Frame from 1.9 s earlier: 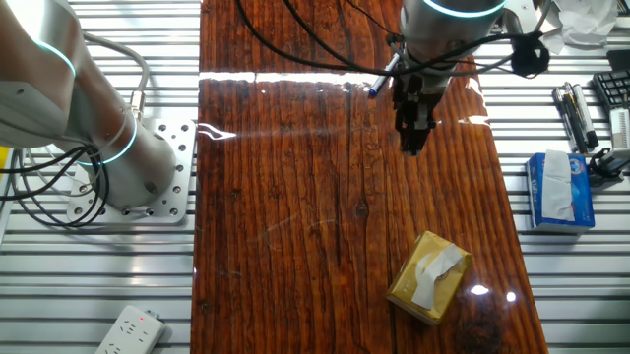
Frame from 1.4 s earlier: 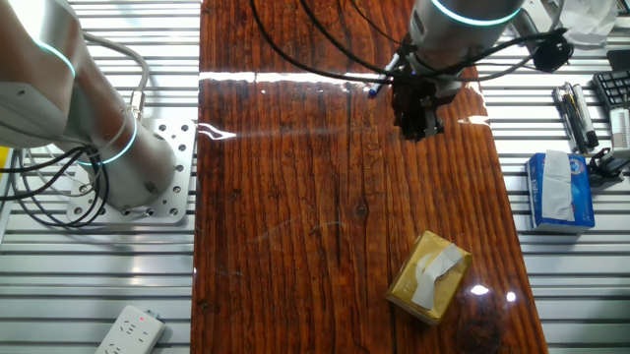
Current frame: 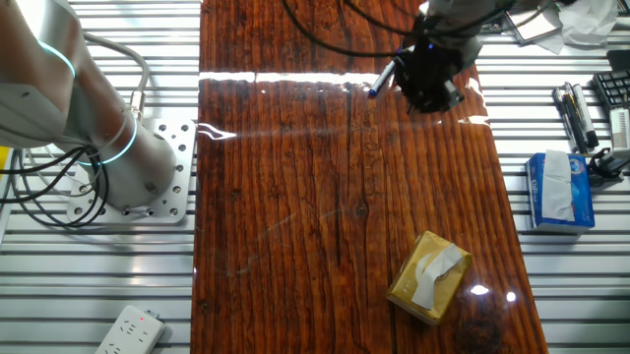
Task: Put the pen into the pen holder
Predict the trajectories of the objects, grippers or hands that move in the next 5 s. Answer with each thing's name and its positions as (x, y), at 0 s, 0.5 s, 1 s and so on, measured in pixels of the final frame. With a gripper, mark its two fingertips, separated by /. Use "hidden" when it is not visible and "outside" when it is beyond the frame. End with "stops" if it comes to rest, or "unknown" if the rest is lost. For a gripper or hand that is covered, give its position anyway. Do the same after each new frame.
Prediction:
gripper: (414, 113)/(414, 113) (414, 112)/(414, 112) (414, 112)/(414, 112) (414, 112)/(414, 112) (414, 113)/(414, 113) (414, 113)/(414, 113) (414, 113)/(414, 113) (413, 112)/(413, 112) (406, 105)/(406, 105) (394, 92)/(401, 95) (385, 88)/(394, 92)

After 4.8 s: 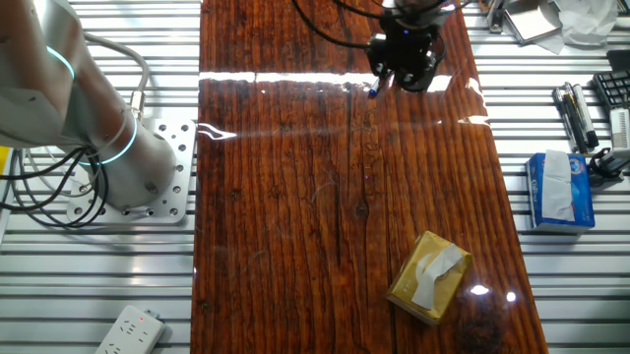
gripper: (384, 87)/(394, 91) (384, 93)/(393, 96) (379, 93)/(397, 100) (383, 95)/(392, 99) (382, 96)/(392, 99) (383, 97)/(392, 98) (383, 96)/(392, 98) (382, 96)/(392, 98) (375, 87)/(388, 90) (369, 81)/(386, 87) (370, 82)/(387, 88)

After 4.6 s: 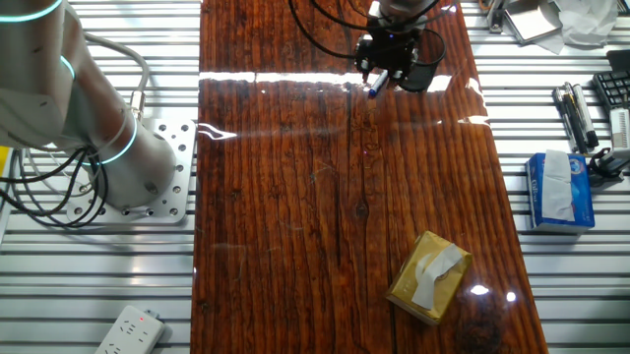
gripper: (369, 81)/(386, 87) (370, 82)/(387, 88) (370, 81)/(387, 87) (369, 82)/(386, 87) (369, 83)/(386, 89) (370, 84)/(384, 89) (373, 85)/(381, 88) (375, 86)/(380, 87) (373, 85)/(379, 87) (369, 88)/(375, 89) (366, 91)/(371, 93)

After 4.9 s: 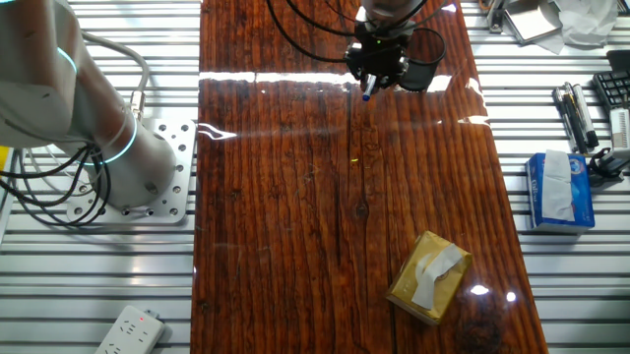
white marker pen with blue cap: (374, 74) (371, 75) (373, 75) (376, 72) (382, 69) (387, 65) (393, 62) (400, 60) (405, 60) (410, 59) (413, 58)
gripper: (366, 91)/(372, 92) (363, 92)/(369, 94) (366, 92)/(372, 94) (368, 91)/(374, 93) (371, 87)/(377, 90) (375, 85)/(381, 87) (382, 83)/(388, 85) (389, 81)/(396, 84) (394, 82)/(400, 85) (396, 81)/(402, 84) (399, 81)/(405, 84)

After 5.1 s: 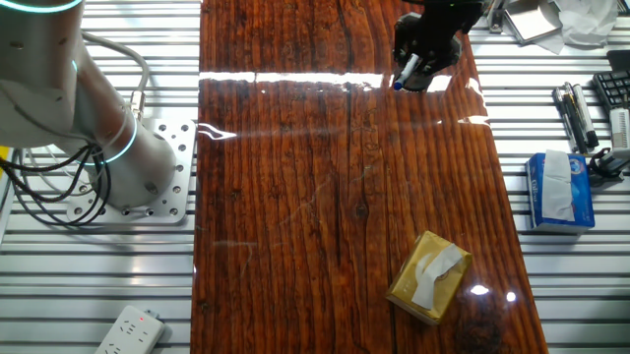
gripper: (399, 81)/(405, 84) (402, 77)/(407, 81) (406, 69)/(411, 73) (404, 70)/(410, 74) (404, 70)/(410, 74) (403, 69)/(411, 75) (403, 71)/(408, 74) (393, 78)/(393, 78) (395, 76)/(395, 76) (398, 71)/(398, 71) (399, 68)/(399, 68)

